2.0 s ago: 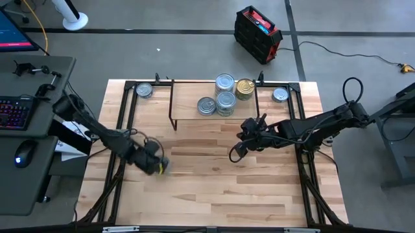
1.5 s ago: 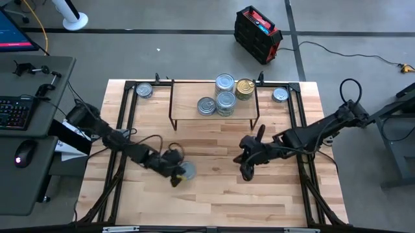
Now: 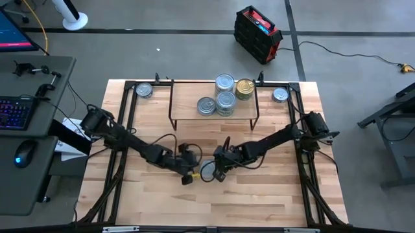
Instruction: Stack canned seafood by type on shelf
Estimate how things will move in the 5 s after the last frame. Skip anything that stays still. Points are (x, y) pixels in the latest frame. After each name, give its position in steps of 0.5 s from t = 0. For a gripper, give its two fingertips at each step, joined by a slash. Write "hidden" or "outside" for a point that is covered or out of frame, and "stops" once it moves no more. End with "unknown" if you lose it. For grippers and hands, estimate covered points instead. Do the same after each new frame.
green-labelled seafood can: (208, 170) (200, 179) (202, 181) (201, 181) (201, 181) (195, 179) (187, 166) (182, 157) (181, 155) (182, 157) (184, 159)
robot's left gripper: (198, 165)/(198, 165) (194, 170)/(194, 170) (189, 174)/(189, 174) (193, 179)/(193, 179) (193, 181)/(193, 181) (192, 180)/(192, 180) (189, 179)/(189, 179) (170, 145)/(170, 145) (175, 141)/(175, 141) (176, 143)/(176, 143) (178, 148)/(178, 148)
robot's right gripper: (217, 167)/(217, 167) (207, 170)/(207, 170) (211, 173)/(211, 173) (213, 182)/(213, 182) (209, 183)/(209, 183) (203, 184)/(203, 184) (204, 180)/(204, 180) (201, 174)/(201, 174) (201, 175)/(201, 175) (201, 173)/(201, 173) (196, 173)/(196, 173)

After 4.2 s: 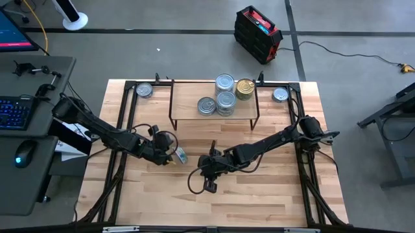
green-labelled seafood can: (181, 155) (183, 158) (184, 160) (184, 159) (182, 158) (183, 162) (181, 168) (180, 170) (182, 170) (187, 167) (193, 161)
robot's left gripper: (173, 142)/(173, 142) (177, 145)/(177, 145) (179, 147)/(179, 147) (181, 146)/(181, 146) (181, 149)/(181, 149) (180, 154)/(180, 154) (176, 161)/(176, 161) (173, 168)/(173, 168) (170, 162)/(170, 162) (167, 166)/(167, 166) (167, 172)/(167, 172)
robot's right gripper: (201, 175)/(201, 175) (200, 173)/(200, 172) (194, 176)/(194, 176) (185, 171)/(185, 171) (186, 166)/(186, 166) (187, 168)/(187, 168) (187, 172)/(187, 172) (187, 170)/(187, 170) (185, 167)/(185, 167) (183, 169)/(182, 157) (189, 170)/(185, 159)

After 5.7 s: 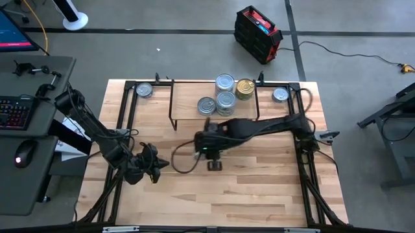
green-labelled seafood can: (202, 153) (256, 122) (243, 85) (227, 79) stops
robot's left gripper: (169, 164)/(169, 164) (171, 158)/(171, 158) (173, 151)/(173, 151) (172, 156)/(172, 156) stops
robot's right gripper: (204, 155)/(204, 150) (258, 126)/(262, 123) (244, 84)/(246, 84) (230, 78)/(233, 80) (228, 78)/(230, 81) (228, 78)/(231, 80) (225, 78)/(231, 83) (225, 77)/(231, 83) (226, 77)/(232, 83) (221, 78)/(229, 83) (228, 76)/(238, 80)

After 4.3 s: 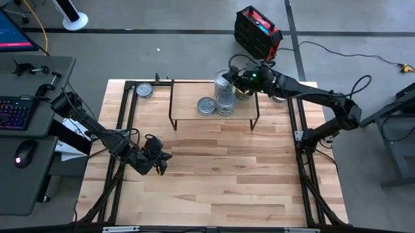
blue-labelled seafood can: (279, 95) (279, 95) (279, 95) (279, 95) (279, 95) (279, 95) hidden hidden hidden (269, 146) (261, 155)
robot's left gripper: (172, 156)/(172, 156) (172, 156)/(172, 156) (174, 163)/(174, 163) (175, 127)/(175, 127) (177, 140)/(177, 140) (180, 144)/(180, 144) (182, 143)/(182, 143) (182, 142)/(182, 142) (182, 140)/(182, 140) (182, 140)/(182, 140) (181, 146)/(181, 146)
robot's right gripper: (223, 76)/(230, 82) (228, 75)/(238, 80) (231, 94)/(241, 92) (260, 132)/(272, 126) (280, 123)/(281, 123) (280, 101)/(280, 101) (278, 97)/(278, 97) (277, 108)/(277, 108) (280, 126)/(280, 126) (275, 141)/(275, 141) (264, 159)/(264, 159)

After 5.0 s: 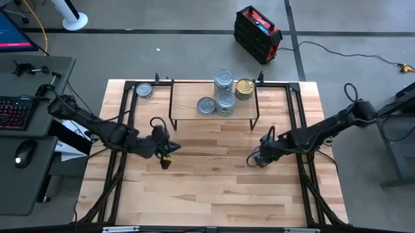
blue-labelled seafood can: (261, 155) (221, 173) (195, 178) (193, 178) (193, 178) (193, 178) (193, 180) (190, 180) (188, 179) (189, 175) (191, 172)
robot's left gripper: (181, 146)/(181, 146) (182, 158)/(182, 158) (191, 170)/(191, 170) (179, 182)/(179, 182) (182, 175)/(182, 175) (183, 177)/(183, 177) (185, 181)/(185, 181) (184, 178)/(184, 178) (185, 175)/(185, 175) (190, 167)/(190, 167) (197, 165)/(197, 165)
robot's right gripper: (264, 159)/(264, 159) (227, 176)/(227, 176) (207, 171)/(207, 171) (206, 182)/(206, 182) (211, 172)/(211, 172) (203, 177)/(203, 177) (203, 177)/(203, 177) (199, 177)/(199, 177) (196, 175)/(196, 175) (198, 175)/(198, 175) (200, 177)/(200, 177)

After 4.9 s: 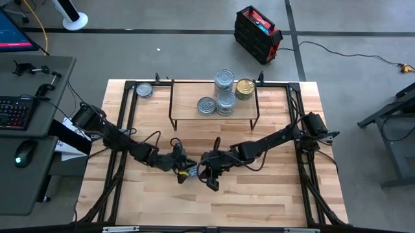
blue-labelled seafood can: (191, 172) (190, 174) (190, 175) (191, 170) (197, 142) (203, 114) (206, 102) stops
robot's left gripper: (197, 164)/(197, 164) (185, 154)/(185, 154) (173, 145)/(173, 145) (174, 141)/(174, 141) (152, 117)/(152, 117) (161, 124)/(161, 124) (163, 126)/(163, 126) (163, 126)/(163, 126) (167, 123)/(167, 123) (154, 87)/(154, 87) (148, 83)/(148, 83)
robot's right gripper: (200, 177)/(200, 177) (193, 171)/(193, 171) (191, 176)/(188, 164) (193, 175)/(191, 165) (180, 135)/(180, 130) (203, 103)/(204, 99) (205, 109)/(206, 101) (203, 112)/(204, 102) (221, 122)/(222, 121) (240, 132)/(240, 132) (239, 144)/(239, 144)

